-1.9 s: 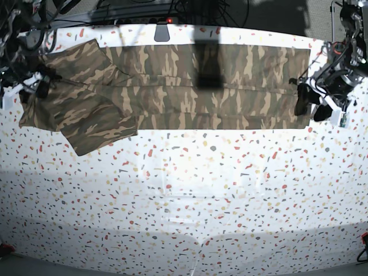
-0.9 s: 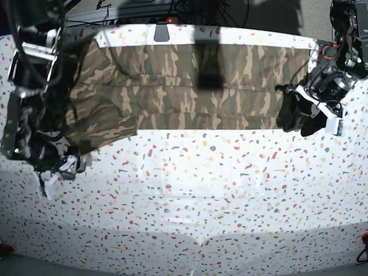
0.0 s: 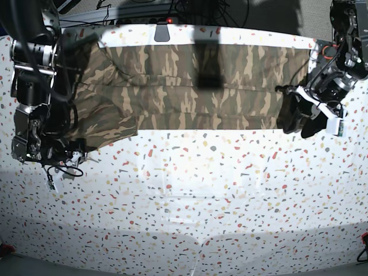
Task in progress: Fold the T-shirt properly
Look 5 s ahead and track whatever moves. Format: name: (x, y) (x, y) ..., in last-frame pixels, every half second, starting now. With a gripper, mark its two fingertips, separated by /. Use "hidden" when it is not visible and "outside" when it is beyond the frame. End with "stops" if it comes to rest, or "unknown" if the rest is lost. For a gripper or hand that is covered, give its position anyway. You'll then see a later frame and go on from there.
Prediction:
robot's left gripper: (300, 133)/(285, 128) (300, 133)/(285, 128) (301, 133)/(285, 127) (303, 132)/(287, 127) (303, 132)/(287, 127) (303, 132)/(287, 127) (303, 132)/(287, 127) (328, 114)/(313, 111) (319, 92)/(308, 92) (310, 86)/(299, 86) (290, 92)/(279, 90)
robot's right gripper: (93, 158)/(82, 159) (89, 158)/(88, 158) (81, 168)/(80, 168) (101, 163)/(100, 163) (130, 109)/(129, 110) (139, 80)/(135, 85) (134, 115)/(120, 131) (115, 130)/(99, 141) (106, 135)/(90, 144) (103, 136)/(87, 146) (103, 132)/(87, 141)

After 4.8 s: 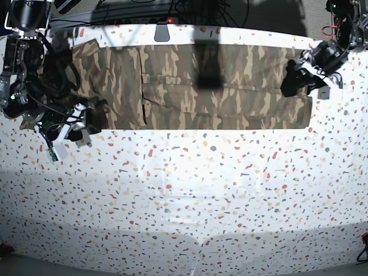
camouflage T-shirt: (166, 87) (166, 88) (168, 88) (188, 90) (202, 94) (184, 94) (177, 94) stops
robot's left gripper: (291, 89)/(280, 87) (295, 101)/(283, 99) (291, 105)/(290, 105) (321, 107)/(319, 108) (335, 116)/(334, 116) (244, 106)/(242, 105) (221, 114)/(211, 111) (218, 111)/(204, 104) (268, 123)/(254, 119) (268, 108)/(255, 105) (268, 108)/(255, 106)
robot's right gripper: (103, 135)/(87, 144) (103, 130)/(87, 140) (102, 128)/(87, 137) (113, 140)/(96, 153) (113, 139)/(97, 152) (113, 139)/(97, 152) (113, 139)/(97, 152) (113, 138)/(97, 151) (107, 121)/(91, 133) (70, 105)/(56, 110) (66, 102)/(54, 102)

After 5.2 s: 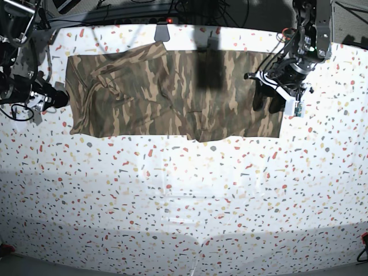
camouflage T-shirt: (177, 94) (177, 94) (177, 94) (178, 93) (150, 95) (160, 97) (169, 99) (181, 99) (189, 98) (194, 97) (200, 97)
robot's left gripper: (268, 108)/(255, 106) (268, 108)/(255, 106) (268, 108)/(255, 106) (268, 108)/(255, 106) (267, 128)/(252, 123) (278, 105)/(264, 102) (245, 102)/(232, 97) (240, 101)/(226, 95) (240, 101)/(226, 95) (240, 101)/(227, 95) (287, 109)/(273, 103)
robot's right gripper: (66, 104)/(56, 103) (76, 104)/(66, 103) (100, 101)/(91, 101) (97, 102)/(96, 102) (66, 115)/(65, 115) (72, 117)/(71, 117) (134, 131)/(134, 131) (185, 145)/(184, 145) (225, 121)/(224, 122) (253, 108)/(252, 110) (271, 114)/(264, 128)

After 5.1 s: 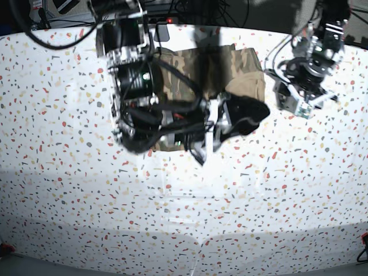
camouflage T-shirt: (201, 97) (200, 95) (198, 94) (198, 89) (201, 86) (208, 102) (210, 106) (216, 106) (228, 107) stops
robot's left gripper: (298, 114)/(284, 108) (296, 126)/(285, 123) (234, 76)/(233, 75) (217, 58)/(215, 58) (224, 70)/(223, 69) (238, 122)/(237, 121) (261, 143)/(260, 142) (237, 79)/(235, 79) (232, 59)/(230, 59) (253, 76)/(251, 76) (248, 54)/(247, 54)
robot's right gripper: (269, 123)/(261, 138) (207, 157)/(202, 162) (177, 147)/(177, 147) (173, 126)/(173, 126) (171, 106)/(171, 106) (177, 91)/(177, 91) (180, 91)/(180, 91) (183, 91)/(183, 91) (217, 85)/(217, 85) (192, 105)/(192, 105) (132, 77)/(132, 77)

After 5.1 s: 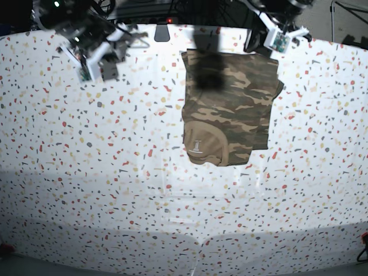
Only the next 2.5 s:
robot's left gripper: (249, 47)/(248, 47) (268, 17)/(268, 17) outside outside outside unknown
robot's right gripper: (122, 64)/(122, 65) (88, 18)/(88, 18) outside outside outside unknown

